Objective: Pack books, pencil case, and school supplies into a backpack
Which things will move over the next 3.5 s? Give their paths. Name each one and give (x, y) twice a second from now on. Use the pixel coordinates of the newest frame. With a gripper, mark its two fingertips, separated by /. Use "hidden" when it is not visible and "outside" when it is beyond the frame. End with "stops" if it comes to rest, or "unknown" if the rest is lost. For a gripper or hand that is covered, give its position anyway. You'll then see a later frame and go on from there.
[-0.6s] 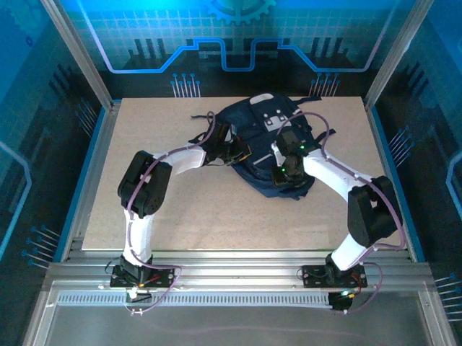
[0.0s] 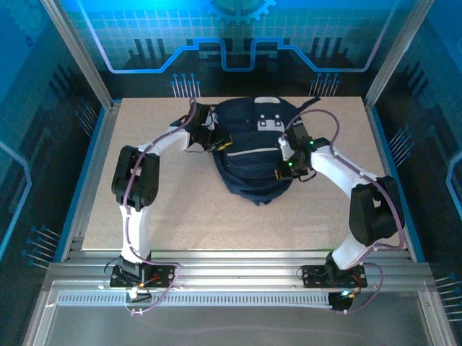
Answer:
navy blue backpack: (256, 145) (252, 145) (247, 146) stops
left gripper: (232, 143)/(229, 136) (226, 150)/(223, 143) (221, 157)/(217, 151) (217, 160)/(213, 154) (215, 155)/(210, 147) (202, 143)/(196, 132) (182, 164)/(178, 151) (170, 177)/(167, 163)
right gripper: (278, 179)/(276, 172) (259, 182)/(256, 174) (240, 184)/(237, 177) (238, 186)/(235, 179) (262, 177)/(259, 168) (287, 174)/(284, 163) (294, 177)/(292, 164) (298, 179)/(297, 165)

